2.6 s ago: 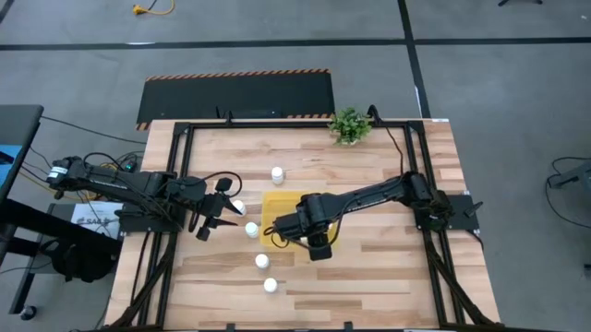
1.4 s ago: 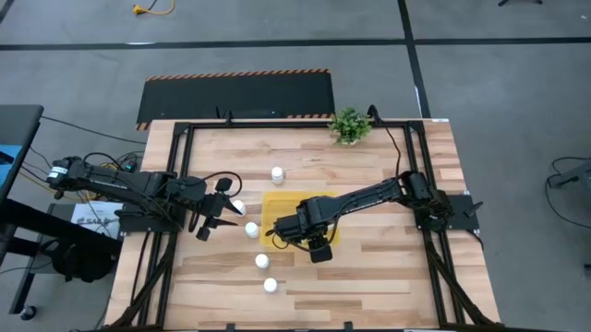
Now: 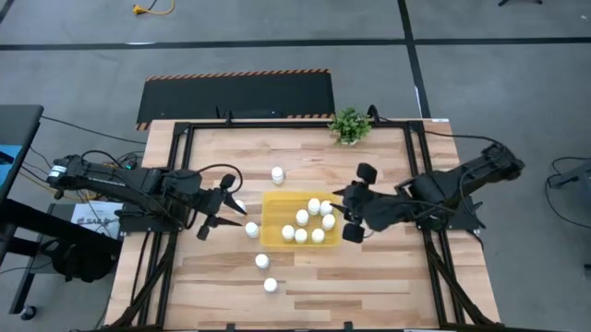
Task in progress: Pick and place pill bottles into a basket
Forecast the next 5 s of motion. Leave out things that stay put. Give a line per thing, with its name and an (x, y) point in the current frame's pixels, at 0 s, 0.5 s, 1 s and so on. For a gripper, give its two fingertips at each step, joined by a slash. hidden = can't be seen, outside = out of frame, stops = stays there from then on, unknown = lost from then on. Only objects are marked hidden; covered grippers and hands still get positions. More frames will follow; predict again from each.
robot's left gripper: (247, 215)/(243, 224) (260, 208)/(255, 217) (272, 202)/(267, 211) (277, 187)/(275, 197) (271, 170)/(267, 180) (284, 155)/(279, 165) (280, 157)/(275, 167) (277, 160)/(272, 171) (277, 165)/(270, 177) (281, 165)/(274, 177) (282, 164)/(276, 176)
robot's right gripper: (330, 203)/(332, 194) (333, 215)/(335, 206) (344, 228)/(343, 220) (356, 218)/(355, 211) (352, 219)/(351, 211) (350, 213)/(350, 204) (350, 212)/(350, 204) (349, 210)/(349, 201) (352, 216)/(350, 208) (351, 213)/(350, 206) (351, 209)/(349, 201)

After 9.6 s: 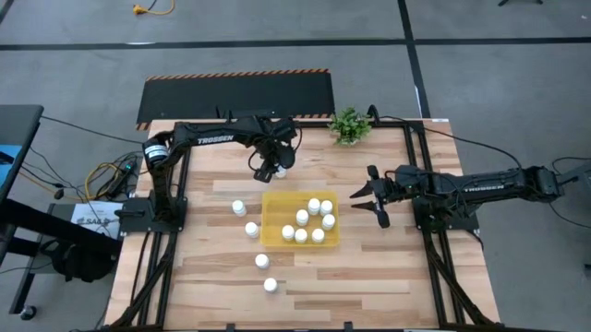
white pill bottle: (280, 171) (276, 165) (275, 178) (284, 193) (291, 200) (296, 206) stops
robot's left gripper: (283, 163)/(279, 171) (279, 155)/(276, 164) (281, 171)/(277, 180) (290, 186)/(285, 194) (297, 197)/(292, 204) (301, 202)/(296, 209) (301, 203)/(295, 211) (301, 202)/(293, 212) (301, 199)/(290, 210) (288, 188)/(278, 201) (251, 184)/(242, 198)
robot's right gripper: (351, 206)/(349, 198) (351, 206)/(350, 198) (352, 213)/(350, 205) (355, 221)/(352, 214) stops

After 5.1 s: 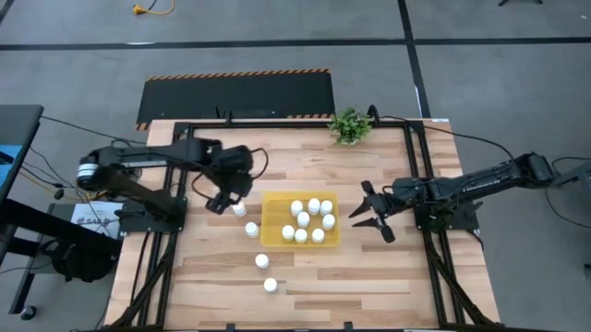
robot's left gripper: (248, 188)/(239, 202) (237, 198)/(229, 213) (236, 202)/(228, 216) (239, 199)/(230, 213) (240, 200)/(233, 214) stops
robot's right gripper: (352, 225)/(349, 218) (343, 233)/(340, 226) (336, 230)/(333, 223) (334, 225)/(332, 218) stops

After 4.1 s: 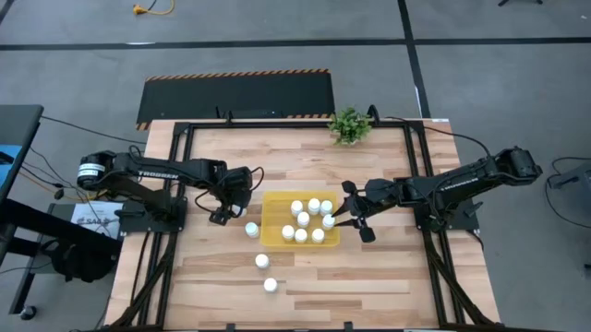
white pill bottle: (239, 208) (239, 208) (239, 208) (239, 206) (238, 200) (237, 194) (244, 191) (263, 194) (282, 196) (281, 202) (281, 207)
robot's left gripper: (243, 199)/(236, 214) (243, 201)/(236, 215) (243, 200)/(237, 214) (242, 203)/(238, 211) (239, 198)/(236, 207) (240, 184)/(237, 193) (251, 169)/(249, 179) (274, 178)/(271, 187) (285, 189)/(281, 198) (282, 195)/(278, 204) (282, 200)/(279, 209)

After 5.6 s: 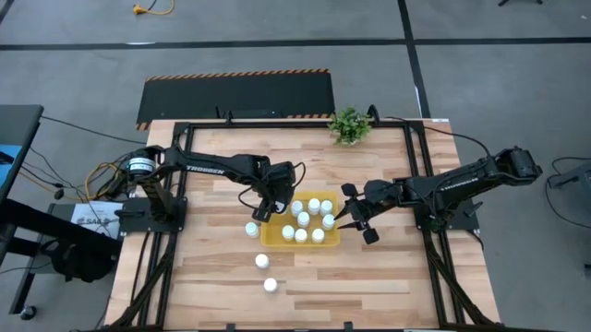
robot's left gripper: (283, 200)/(279, 209) (283, 200)/(279, 209) (283, 200)/(279, 209) (277, 188)/(271, 201) (238, 190)/(230, 206) (237, 210)/(227, 225) (250, 219)/(243, 235) (253, 215)/(248, 231) (255, 218)/(250, 233) stops
robot's right gripper: (338, 228)/(334, 221) (338, 228)/(334, 221) (339, 231)/(335, 224) (339, 231)/(336, 224) (335, 220)/(333, 213) (329, 216)/(328, 209) (330, 218)/(328, 210) (331, 218)/(329, 211) stops

